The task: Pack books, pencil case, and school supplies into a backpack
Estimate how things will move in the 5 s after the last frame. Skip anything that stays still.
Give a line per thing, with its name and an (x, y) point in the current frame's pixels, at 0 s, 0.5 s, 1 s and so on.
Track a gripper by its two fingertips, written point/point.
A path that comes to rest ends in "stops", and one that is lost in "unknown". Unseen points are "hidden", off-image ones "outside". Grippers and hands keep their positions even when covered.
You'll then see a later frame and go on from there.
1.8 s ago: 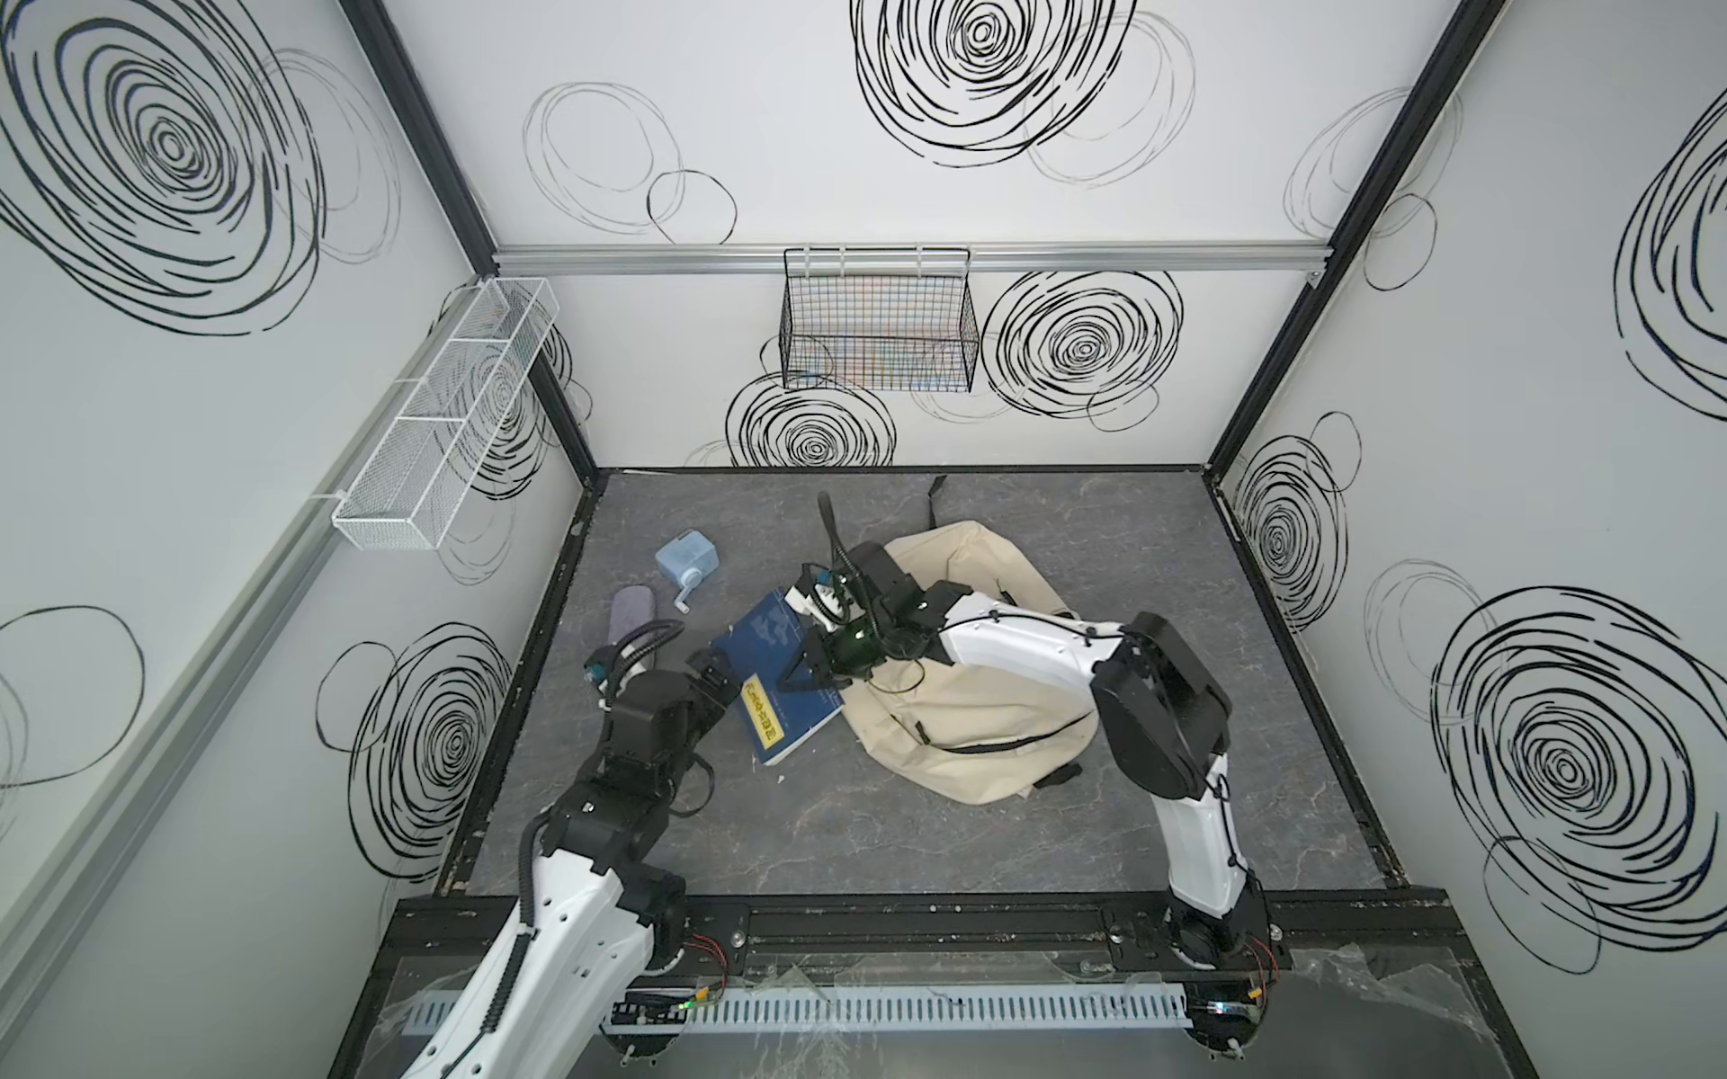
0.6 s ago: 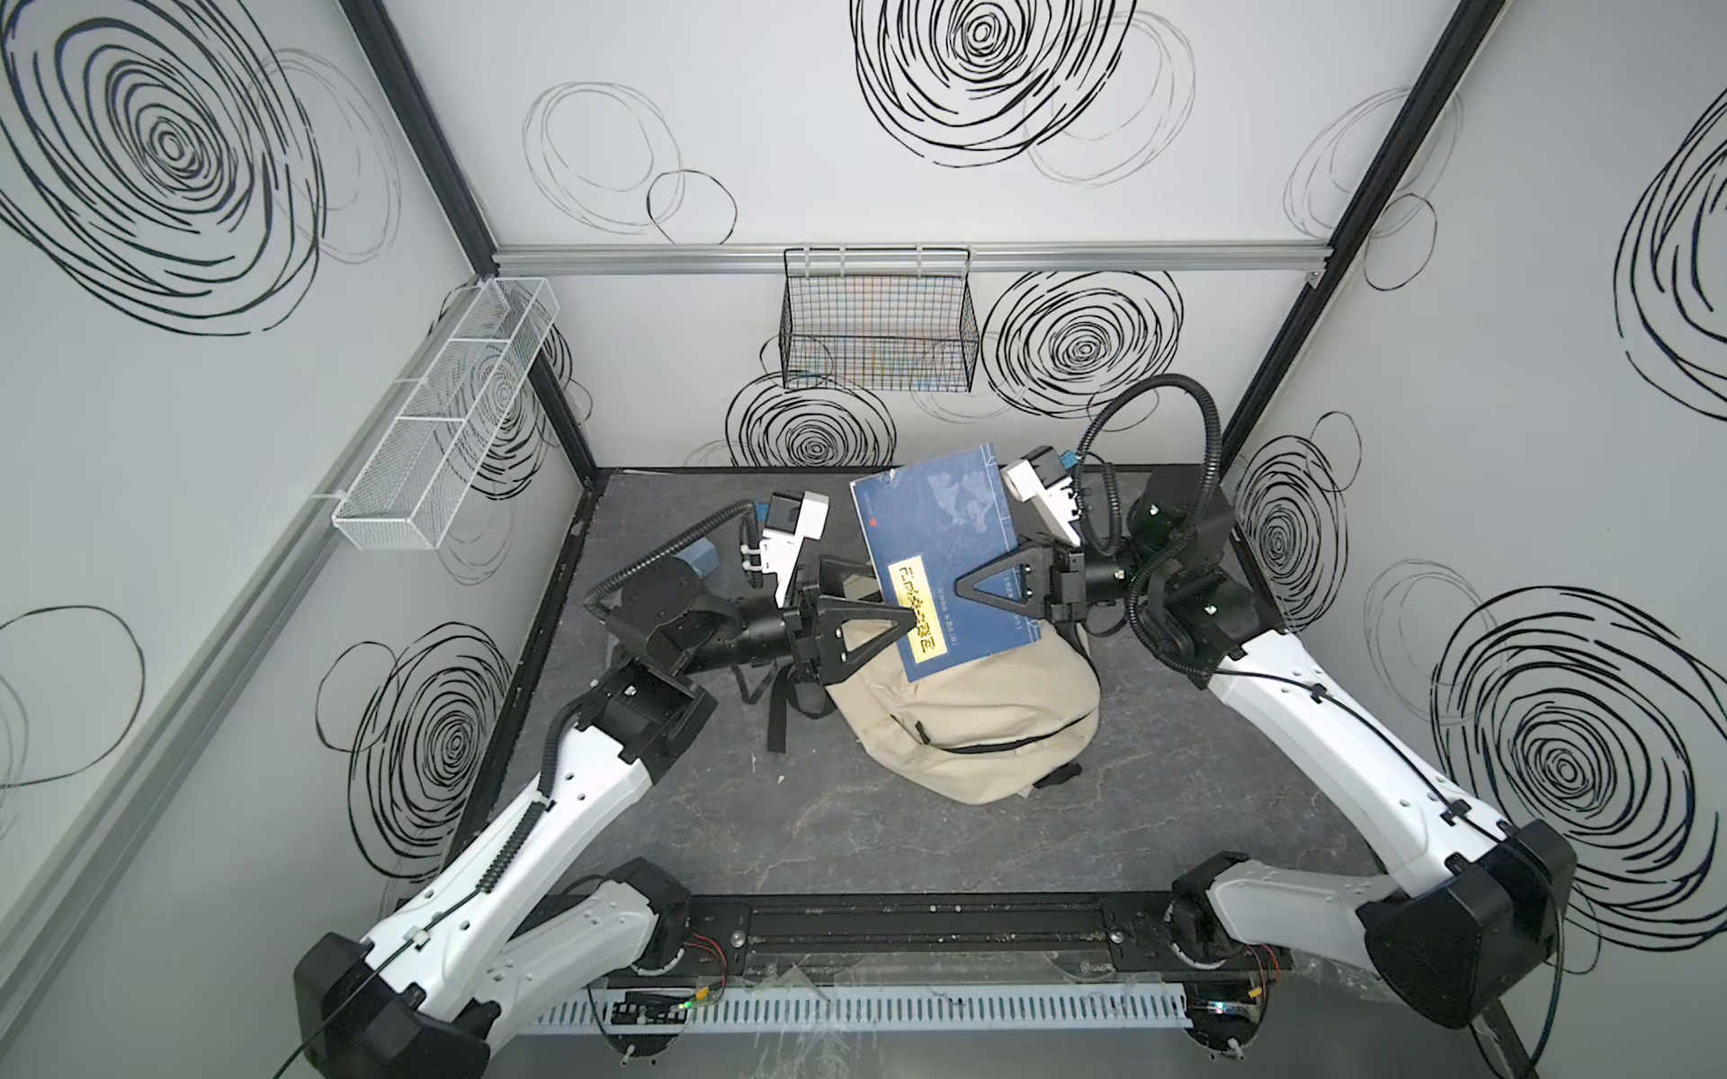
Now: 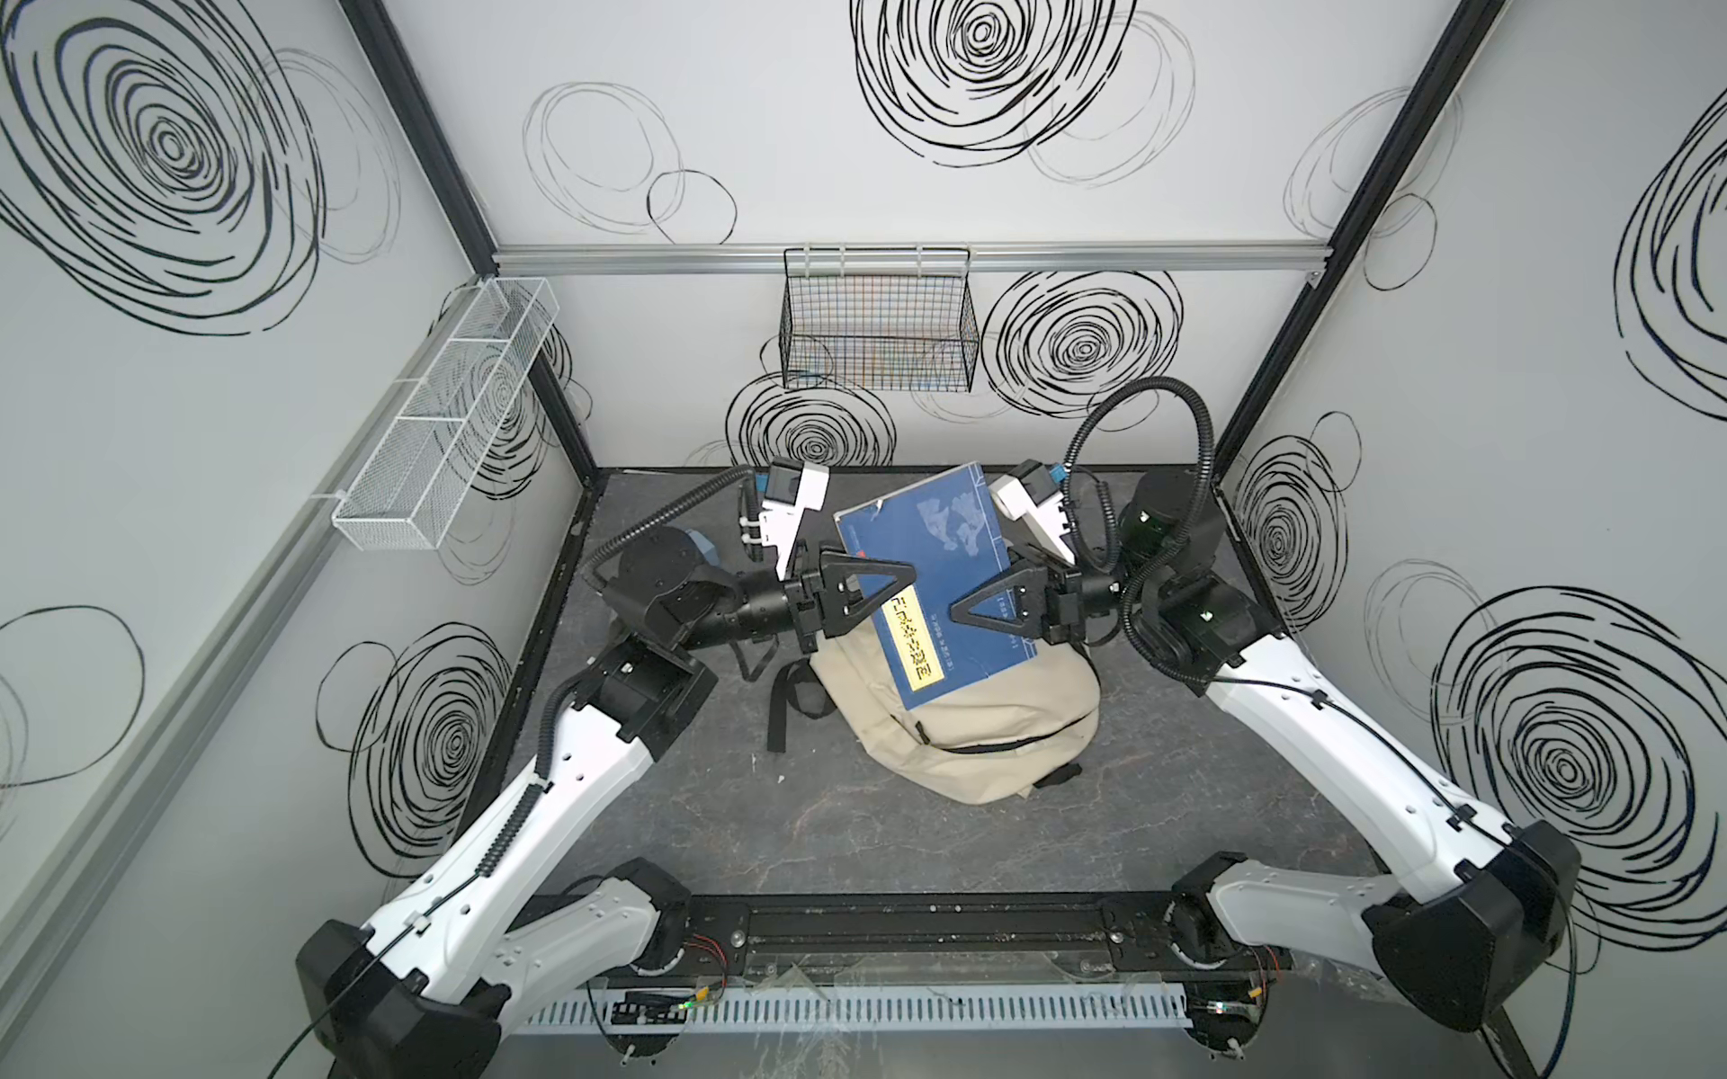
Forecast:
blue book with yellow label: (936, 583) (899, 494) (910, 477) (922, 461) (930, 448) (925, 450) (987, 484) (1092, 541) (1191, 601) (1247, 634) (1259, 638)
robot's left gripper: (914, 569)/(916, 576) (877, 495)/(879, 497) (895, 467)/(894, 471) (897, 467)/(896, 472) (886, 465)/(885, 470) (871, 469)/(871, 474) (900, 482)/(900, 487) (912, 486)/(955, 526) (1013, 655)/(1053, 726) (1021, 716)/(1038, 762) (1028, 701)/(1036, 717)
robot's right gripper: (950, 609)/(947, 606) (1004, 501)/(1008, 486) (1067, 468)/(1050, 441) (1080, 471)/(1063, 446) (1067, 495)/(1044, 459) (1076, 522)/(1053, 470) (994, 516)/(983, 488) (1084, 527)/(1083, 523) (1182, 618)/(1188, 622) (1256, 642)/(1261, 646) (1251, 655)/(1254, 659)

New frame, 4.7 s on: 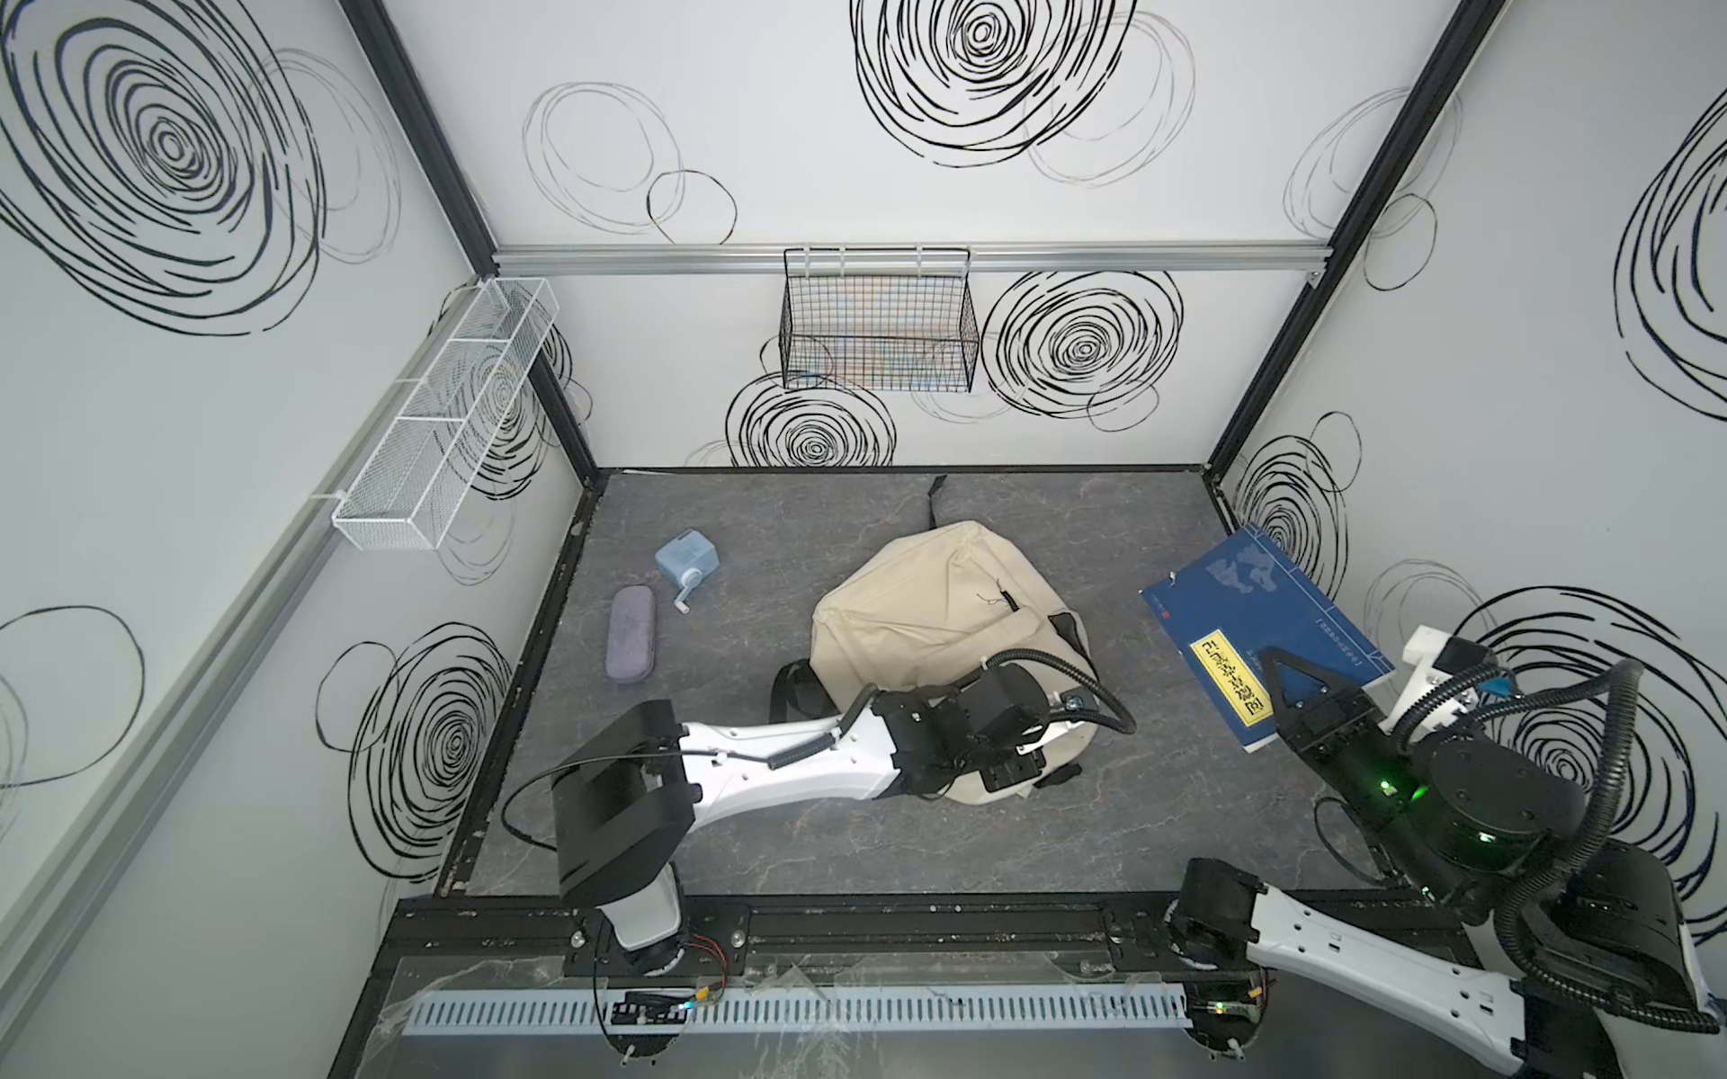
blue book with yellow label: (1266, 637) (1255, 639) (1266, 637) (1258, 641) (1252, 645) (1236, 651) (1158, 689) (1104, 728) (1086, 736) (1066, 708) (1025, 682)
robot's left gripper: (1034, 727)/(1036, 733) (1028, 694)/(1054, 753) (1036, 727)/(1046, 753) (1029, 690)/(1043, 715) (1039, 730)/(1051, 765) (1038, 705)/(1038, 707) (990, 621)/(991, 622) (996, 619)/(997, 620) (998, 632)/(999, 633) stops
robot's right gripper: (1260, 649)/(1264, 653) (1251, 654)/(1254, 658) (1260, 652)/(1263, 657) (1245, 657)/(1248, 661) (1252, 658)/(1255, 662) (1247, 659)/(1250, 664) (1159, 701)/(1162, 705) (1105, 741)/(1107, 746) (1093, 746)/(1095, 752) (1071, 714)/(1072, 720) (1013, 674)/(1016, 680)

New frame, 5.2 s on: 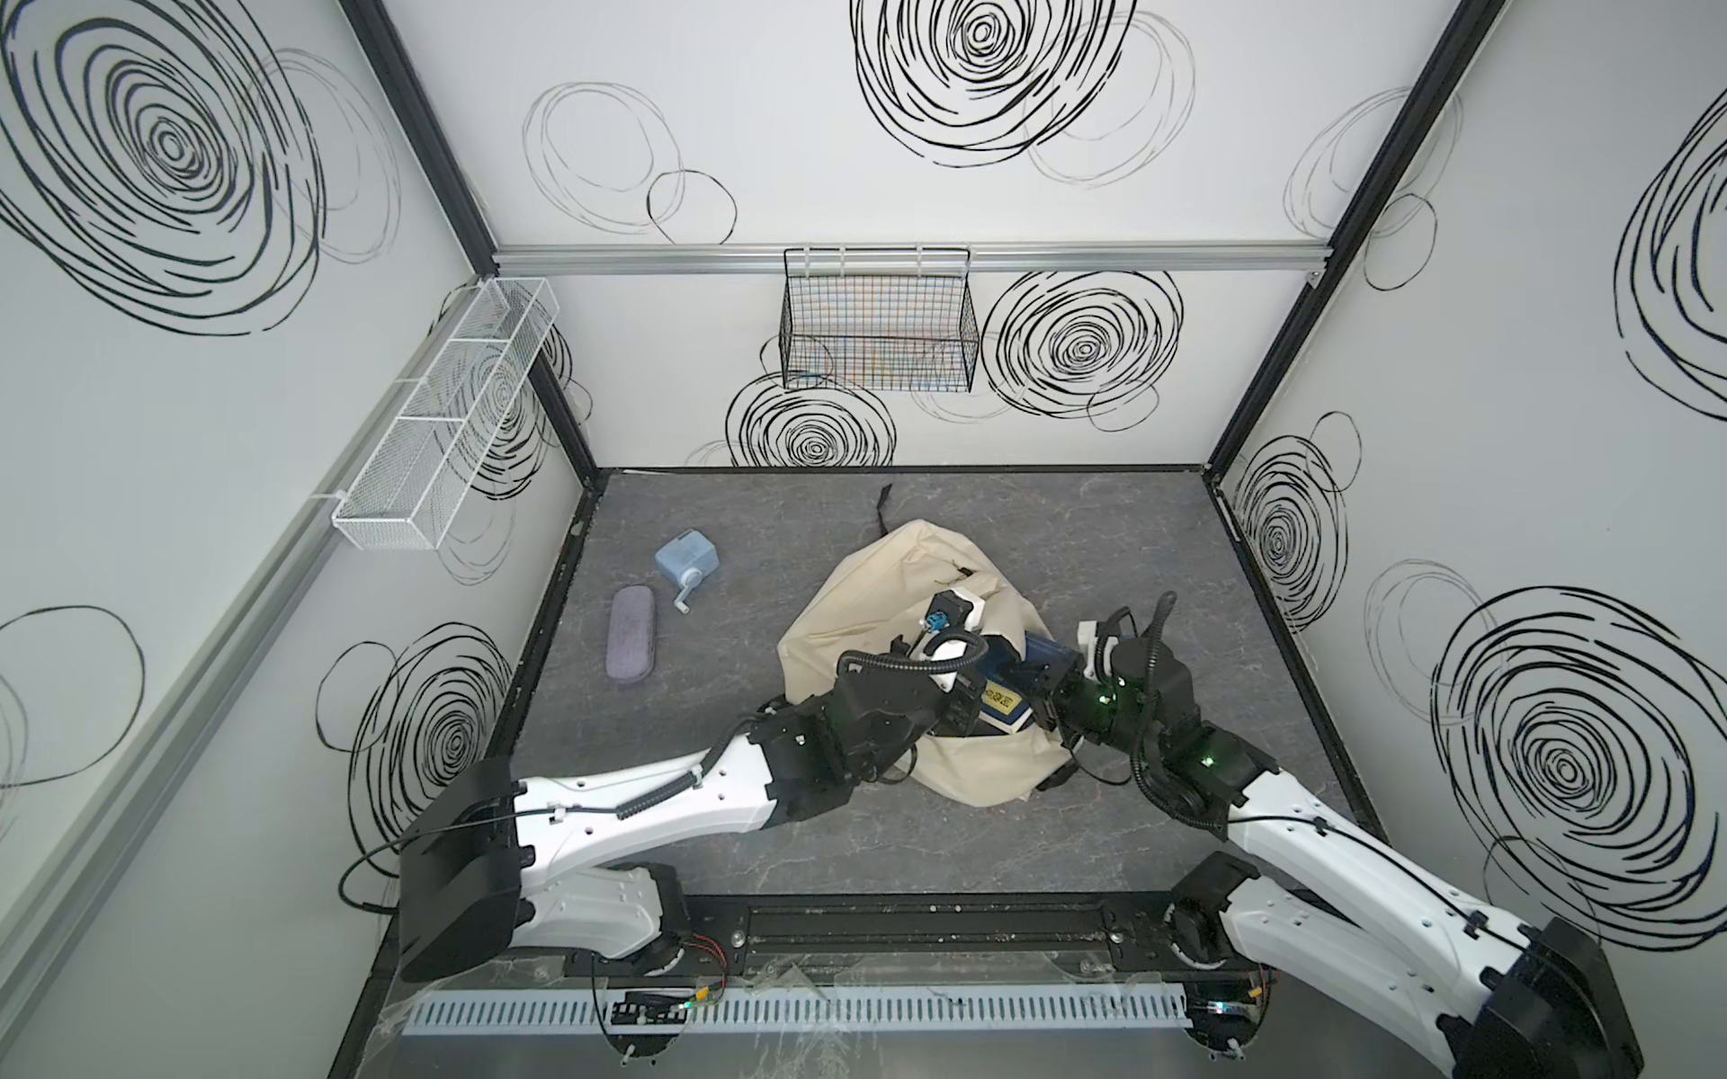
blue book with yellow label: (1006, 677) (990, 680) hidden (971, 688) hidden hidden hidden hidden hidden hidden hidden
robot's left gripper: (987, 637)/(988, 638) (995, 642)/(997, 643) (999, 654)/(1000, 655) (1001, 652)/(1002, 653) (976, 641)/(1028, 687) (793, 604)/(852, 623) (751, 636)/(810, 639) (745, 646)/(804, 647) (745, 649)/(803, 650) (753, 647)/(810, 655) (826, 669)/(860, 724)
robot's right gripper: (1001, 670)/(1003, 675) (984, 677)/(986, 681) (946, 652)/(952, 660) (992, 659)/(1024, 688) (1034, 677)/(1065, 690) (924, 735)/(951, 719) (890, 765)/(909, 748) (903, 766)/(921, 747) (914, 765)/(918, 761) (905, 738)/(907, 736) (921, 702)/(923, 700)

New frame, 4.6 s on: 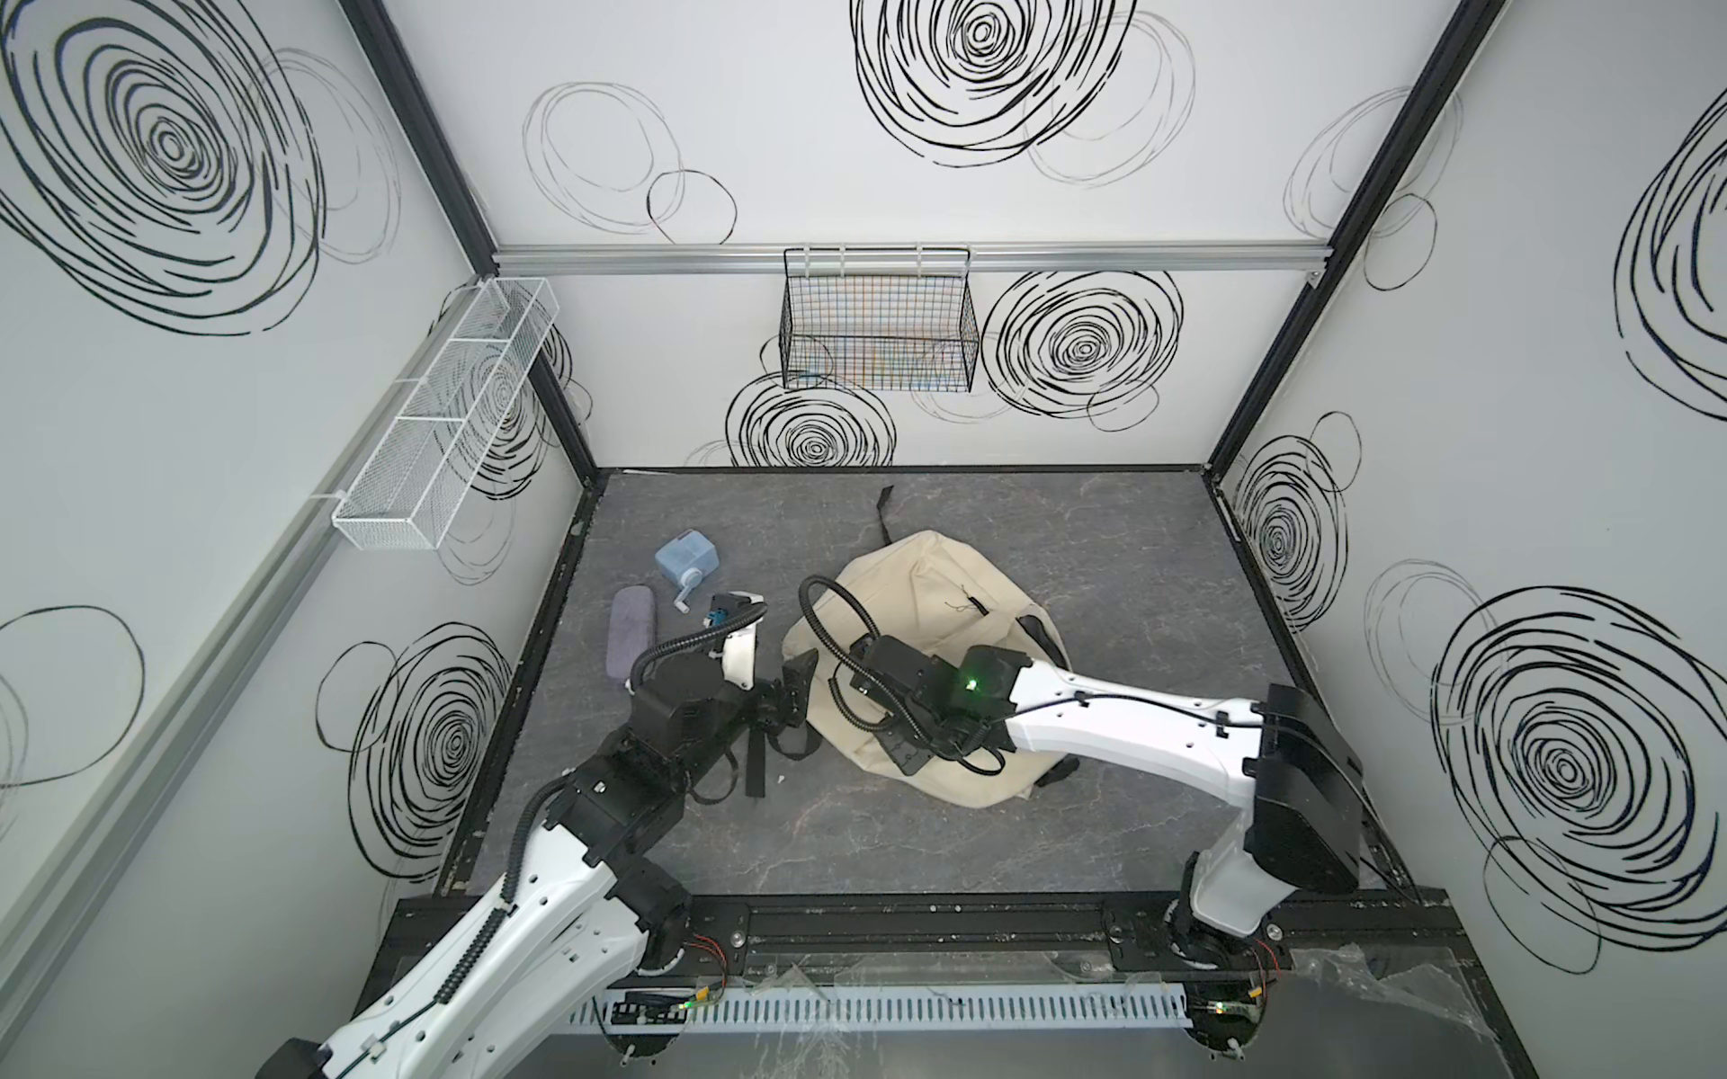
robot's left gripper: (759, 641)/(815, 655) (842, 690)/(867, 753) (927, 723)/(931, 777) (915, 682)/(930, 729) (932, 707)/(932, 708) (920, 692)/(920, 693) (899, 678)/(900, 679) (874, 664)/(895, 694) (1002, 665)/(1026, 740) (1002, 685)/(1003, 687) (945, 688)/(946, 690)
robot's right gripper: (902, 728)/(905, 726) (927, 699)/(930, 698) (923, 685)/(925, 684) (926, 684)/(928, 683) (930, 680)/(932, 679) (959, 665)/(961, 664) (1033, 646)/(1035, 646) (1066, 642)/(1068, 642) (1047, 642)/(1049, 642) stops

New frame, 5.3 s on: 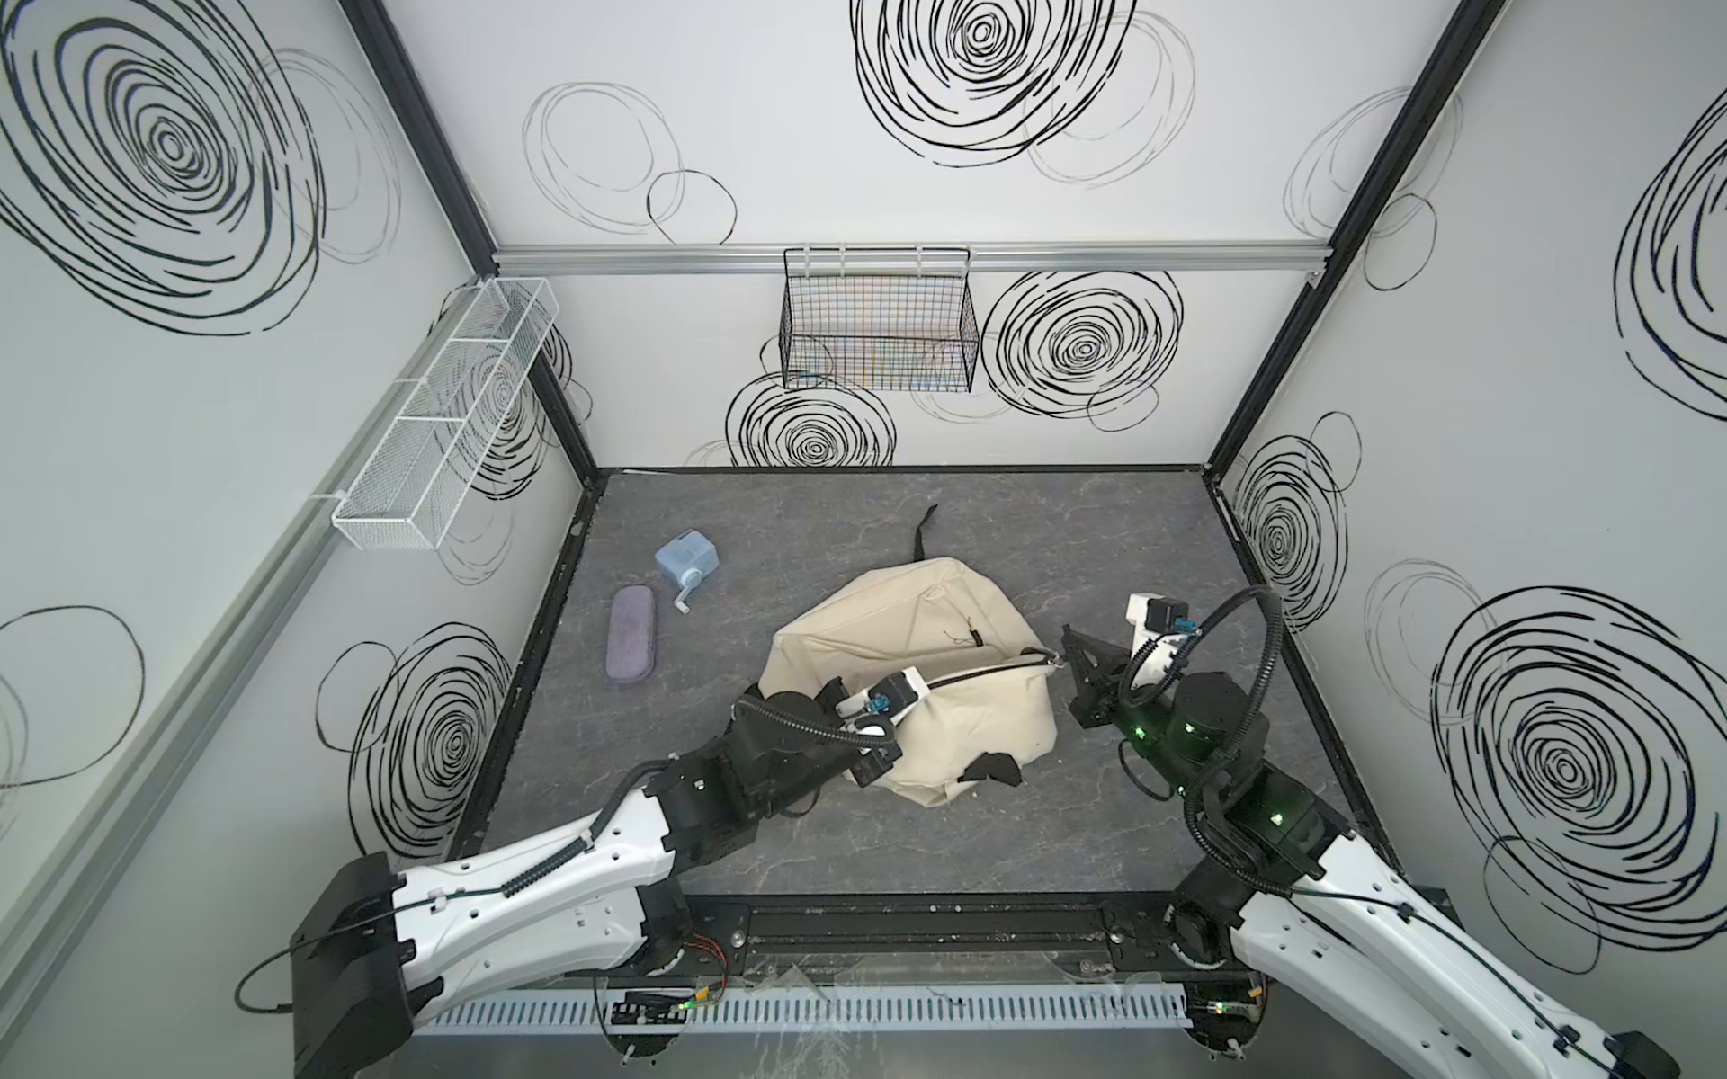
beige backpack: (909, 680) (925, 688) (925, 690) (925, 693) (912, 703) (903, 709) (908, 706) (912, 704) (917, 714) stops
robot's left gripper: (917, 688)/(918, 691) (875, 674)/(908, 729) (1016, 660)/(1051, 722) (1038, 703)/(1038, 703) (974, 727)/(975, 729) (954, 735)/(954, 737) (953, 736)/(954, 738) (979, 734)/(980, 736) (974, 733)/(976, 735) (965, 668)/(1010, 738) (923, 632)/(968, 658)
robot's right gripper: (1068, 634)/(1070, 634) (1072, 638)/(1074, 638) (1064, 639)/(1066, 639) (1064, 640)/(1066, 640) (1045, 652)/(1047, 652) (1043, 651)/(1044, 651) (1041, 646)/(1043, 646) (1058, 635)/(1059, 635) (1054, 629)/(1055, 630) (1120, 603)/(1153, 619) (1016, 634)/(1038, 636)

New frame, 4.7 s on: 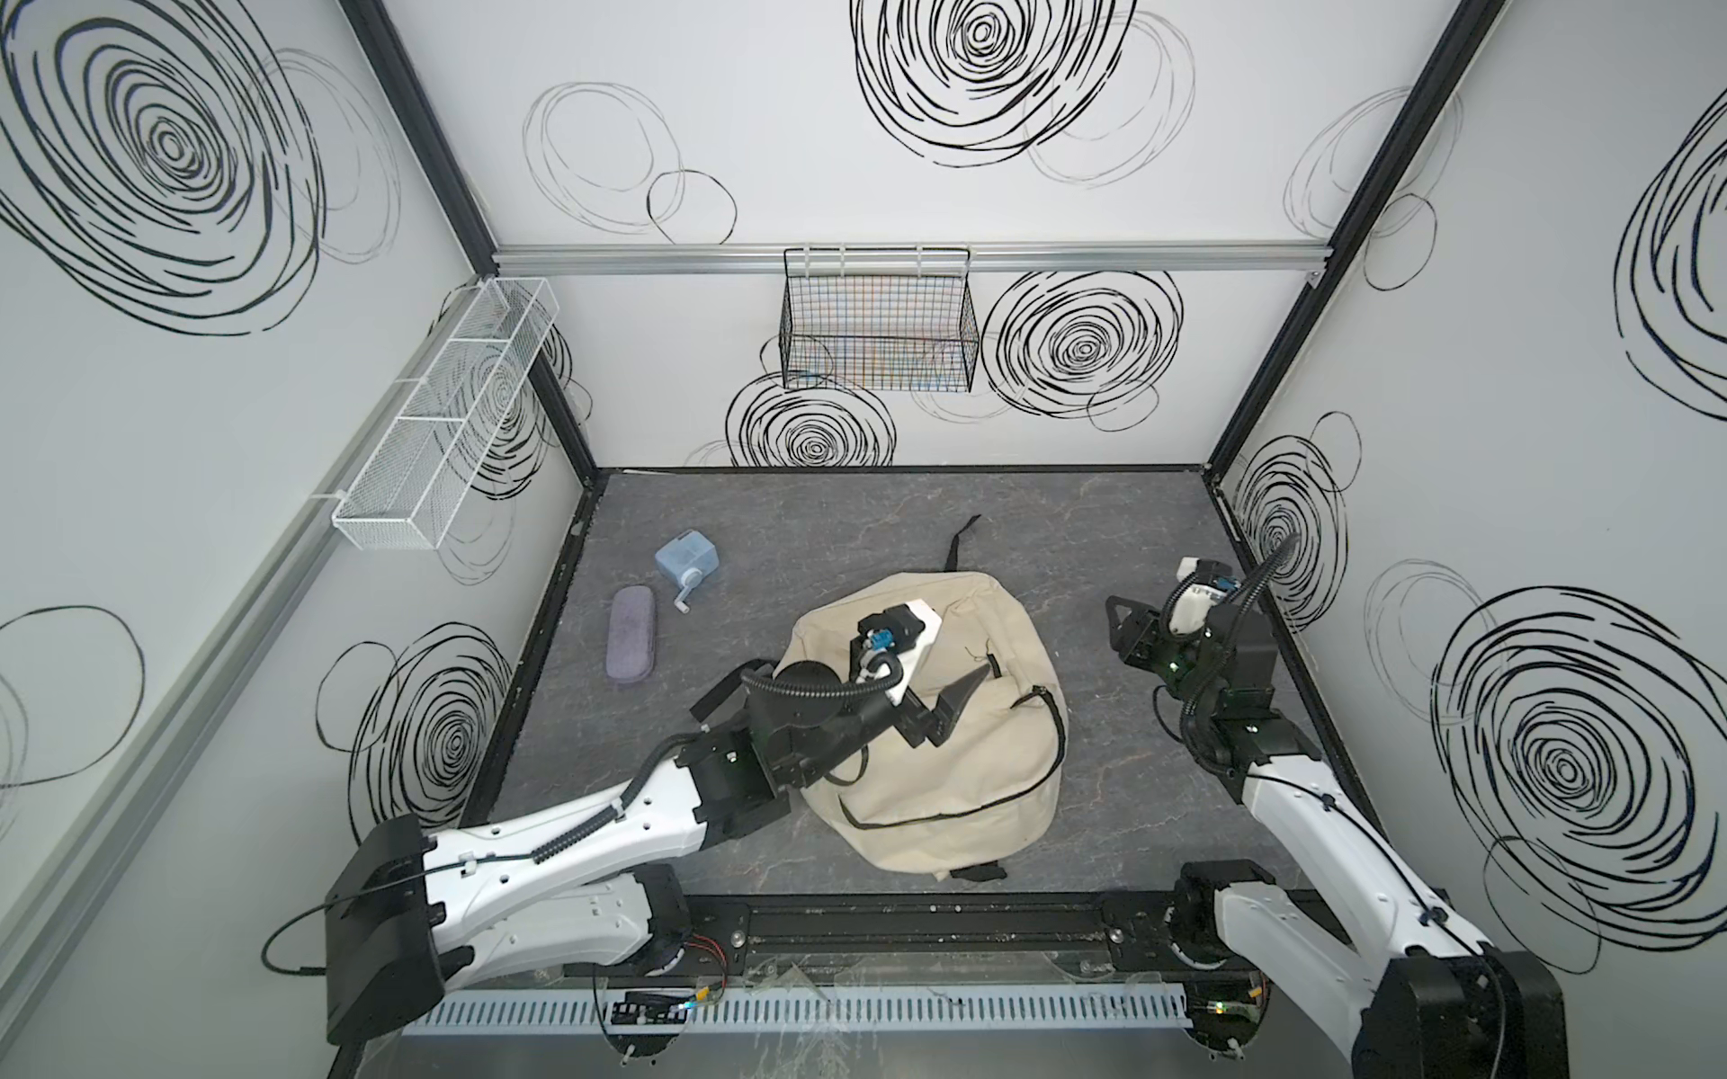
robot's left gripper: (936, 617)/(987, 668) (923, 609)/(958, 618) (965, 666)/(1003, 669) (978, 673)/(1016, 675) (988, 670)/(1012, 670) (992, 677)/(1009, 674) (992, 683)/(1009, 679) (1000, 682)/(1009, 679) (1002, 676)/(1002, 676) (1001, 657)/(1001, 657) (996, 659)/(996, 659)
robot's right gripper: (1106, 600)/(1133, 609) (1006, 649)/(1028, 653) (1010, 705)/(1030, 708) (1014, 702)/(1034, 703) (1017, 708)/(1036, 707) (1018, 703)/(1037, 702) (1018, 702)/(1037, 702) (1020, 699)/(1039, 699) (1022, 698)/(1043, 698) (1007, 698)/(1029, 691) (991, 692)/(1009, 684)

